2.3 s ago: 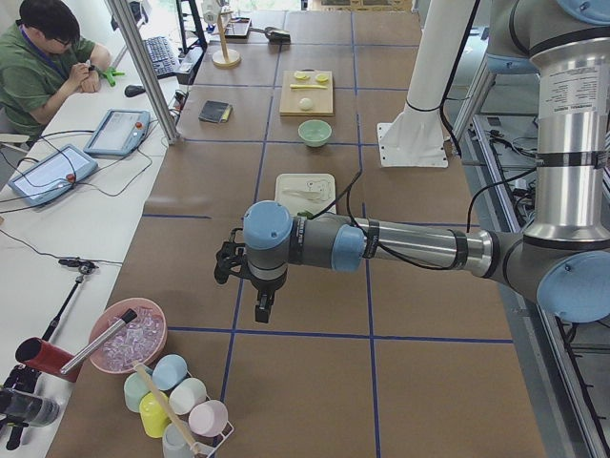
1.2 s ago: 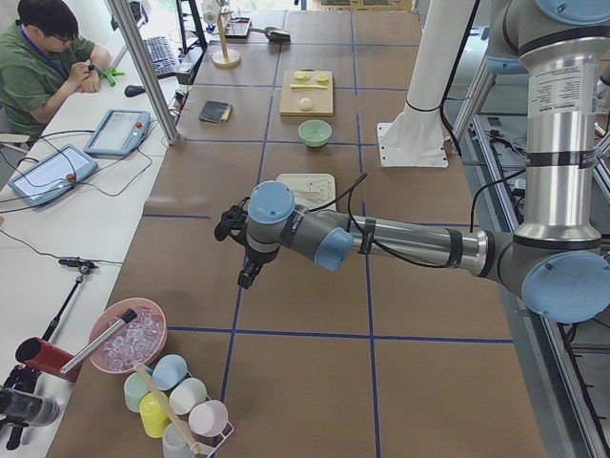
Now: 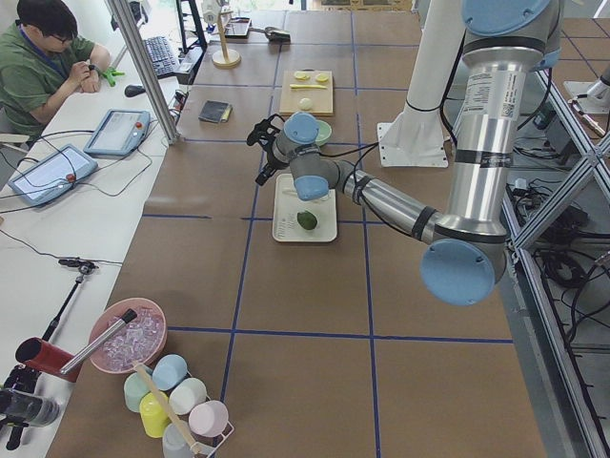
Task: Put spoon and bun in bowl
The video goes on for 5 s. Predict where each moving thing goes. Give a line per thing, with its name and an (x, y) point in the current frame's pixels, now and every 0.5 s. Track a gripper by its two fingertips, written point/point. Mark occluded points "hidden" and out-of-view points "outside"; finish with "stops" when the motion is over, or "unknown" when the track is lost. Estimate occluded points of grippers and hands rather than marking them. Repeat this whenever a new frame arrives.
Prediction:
white spoon: (305, 193) (305, 193) (305, 193) (305, 193) (305, 191) (304, 178) (304, 165) (308, 138) stops
robot's left gripper: (261, 181)/(277, 162) (286, 179)/(293, 160) (288, 193)/(293, 177) (290, 199)/(295, 184) (293, 198)/(297, 186) (295, 191)/(296, 189) (295, 167)/(296, 166) (305, 135)/(304, 134) (309, 136)/(307, 133) (309, 140)/(307, 124) (279, 152)/(290, 137)

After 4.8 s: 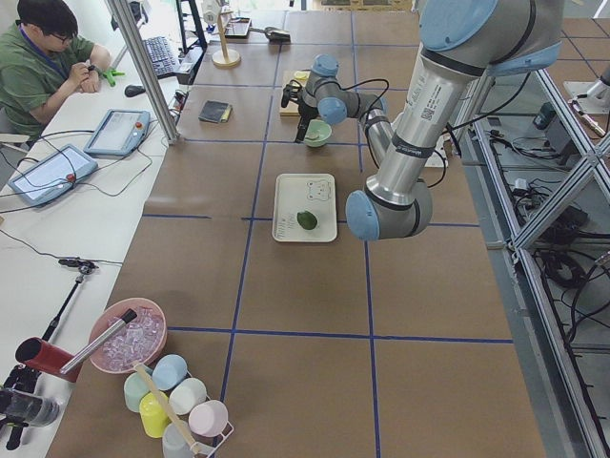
white round bun: hidden hidden hidden (306, 103) (306, 103) (306, 103) (305, 105) (304, 108) (307, 115) (314, 125) (319, 134)
robot's left gripper: (297, 143)/(301, 126) (250, 177)/(268, 164) (229, 256)/(250, 234) (247, 308)/(262, 278) (253, 312)/(266, 281) stops
robot's right gripper: (295, 10)/(291, 4) (294, 18)/(288, 13) (289, 26)/(284, 21) (293, 46)/(288, 40) (298, 77)/(292, 68) (309, 101)/(302, 90) (312, 108)/(307, 99) (310, 109)/(308, 106) (312, 123)/(311, 121) (319, 132)/(317, 128) (311, 117)/(307, 105)

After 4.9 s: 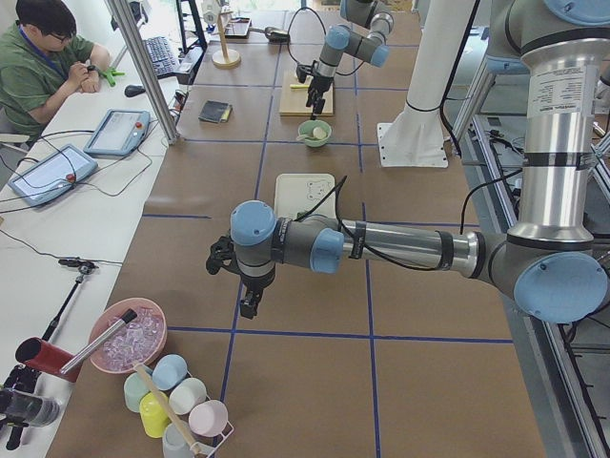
robot's left gripper: (253, 312)/(267, 281) (261, 320)/(273, 289) (269, 327)/(281, 295) stops
robot's right gripper: (313, 121)/(309, 109) (291, 88)/(286, 77) (282, 50)/(274, 40) (295, 24)/(290, 16) (314, 19)/(311, 11) (314, 17)/(312, 9) (317, 17)/(315, 10) stops

